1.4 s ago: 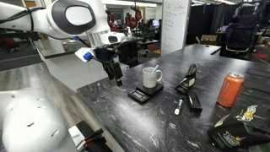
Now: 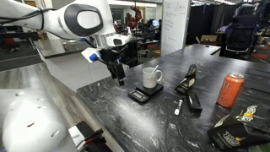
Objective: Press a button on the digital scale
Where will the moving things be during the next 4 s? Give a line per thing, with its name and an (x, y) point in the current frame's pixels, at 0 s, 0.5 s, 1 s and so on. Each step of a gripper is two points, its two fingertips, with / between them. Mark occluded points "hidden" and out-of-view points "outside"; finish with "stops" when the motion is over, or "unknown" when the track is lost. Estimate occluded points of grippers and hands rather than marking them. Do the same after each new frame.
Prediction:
robot gripper: (122, 85)/(115, 79) (125, 86)/(120, 82) (126, 86)/(124, 84) (127, 88)/(126, 87) (129, 91)/(127, 90) (130, 94)/(129, 93) stops

